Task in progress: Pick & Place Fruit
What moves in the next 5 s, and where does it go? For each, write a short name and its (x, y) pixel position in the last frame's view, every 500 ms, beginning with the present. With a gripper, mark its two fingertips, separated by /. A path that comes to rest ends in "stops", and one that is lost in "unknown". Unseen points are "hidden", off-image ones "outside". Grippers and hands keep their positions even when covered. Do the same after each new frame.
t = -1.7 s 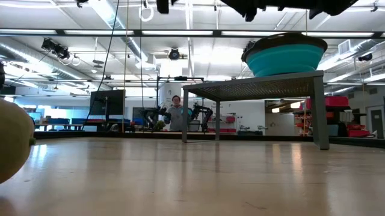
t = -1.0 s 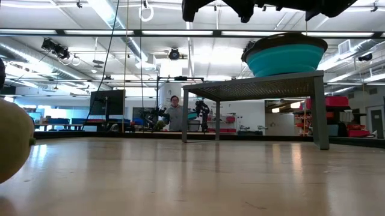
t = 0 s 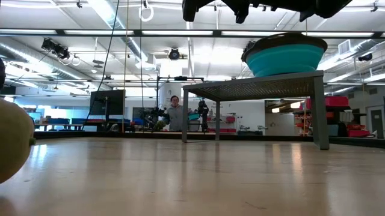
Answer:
robot's left gripper: outside outside outside (206, 32)/(224, 22) (201, 41)/(217, 24) (188, 53)/(204, 39) (181, 67)/(192, 42) (152, 57)/(144, 7) (142, 58)/(137, 9) (141, 52)/outside (67, 91)/(47, 26)
robot's right gripper: outside outside outside/(217, 7) (250, 23)/(254, 31) (260, 36)/(266, 40) (267, 45)/(278, 46) (265, 42)/(276, 44) (263, 38)/(273, 41) (262, 37)/(271, 41) (261, 35)/(269, 40) (260, 33)/(268, 39)

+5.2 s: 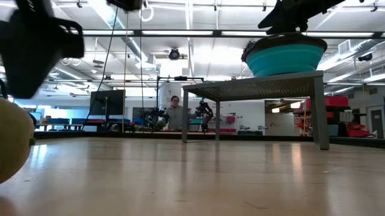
yellow-green fruit: (6, 142) (6, 142) (2, 137) hidden hidden hidden hidden (182, 27) (222, 26) (257, 44) (276, 29)
robot's left gripper: (33, 94)/outside (32, 125)/outside outside outside outside outside outside (154, 66)/(142, 68) (243, 9)/(252, 14) (272, 36)/(281, 31) (295, 24)/(306, 15)
robot's right gripper: (258, 28)/(266, 34) (257, 25)/(264, 30) (257, 24)/(264, 30) (257, 24)/(264, 30) (257, 25)/(264, 31) (257, 25)/(264, 31) (257, 26)/(264, 32) (257, 26)/(264, 32) (259, 14)/(260, 24) (275, 8)/(275, 19) (278, 17)/(280, 25)

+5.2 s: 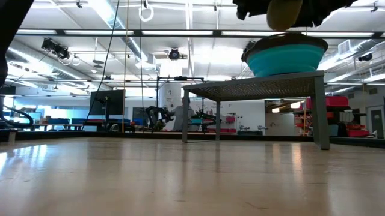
yellow-green fruit: (285, 10) hidden hidden (248, 1) (218, 1) (209, 0) (210, 1) (210, 1) (210, 1) (209, 5) (221, 7)
robot's left gripper: (293, 8)/outside outside outside outside outside outside outside outside outside outside outside
robot's right gripper: (279, 19)/(281, 26) (280, 17)/(282, 25) outside/(274, 5) outside/(269, 11) outside/(238, 8) outside/(211, 7) outside/(204, 10) outside/(203, 4) outside/(203, 3) outside/(203, 7) (209, 5)/(210, 13)

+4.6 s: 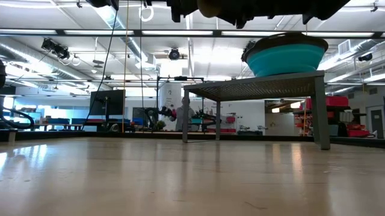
yellow-green fruit: (209, 6) (224, 8) (242, 17) (262, 30) (266, 41) hidden hidden hidden hidden hidden hidden
robot's left gripper: outside outside (196, 10)/outside (196, 10)/outside (196, 10)/outside (195, 11)/outside (195, 11)/outside (195, 15)/outside (195, 15)/(204, 0) (203, 13)/(210, 2) (206, 13)/(208, 10)
robot's right gripper: outside/(204, 9) (212, 7)/(213, 14) (241, 22)/(247, 26) (255, 35)/(261, 37) (259, 44)/(268, 44) (257, 41)/(267, 41) (239, 1)/(238, 14) outside/(232, 8) outside/(227, 7) outside/(228, 9) (228, 7)/(228, 12)

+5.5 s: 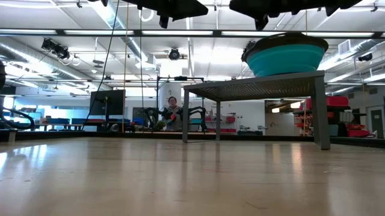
robot's left gripper: (208, 11)/(208, 11) (208, 11)/(208, 11) outside (185, 5)/(185, 5) (147, 4)/(147, 4) (124, 10)/(124, 10) (109, 19)/(109, 19) (105, 19)/(105, 19) (106, 27)/(106, 26) stops
robot's right gripper: (230, 4)/(229, 6) (229, 6)/(229, 6) outside outside outside (303, 2)/(303, 2) (312, 18)/(312, 18) outside (334, 17)/(334, 17) (318, 39)/(318, 39) (317, 44)/(317, 44)

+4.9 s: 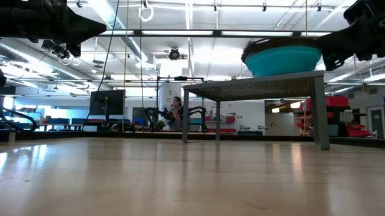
robot's left gripper: (106, 28)/(106, 28) (106, 28)/(106, 28) (106, 27)/(106, 27) (105, 26)/(104, 25) (101, 29)/(101, 29) (103, 35)/(103, 35) (109, 44)/(109, 43) stops
robot's right gripper: (317, 44)/(317, 44) (316, 40)/(316, 40) (309, 51)/(309, 51) stops

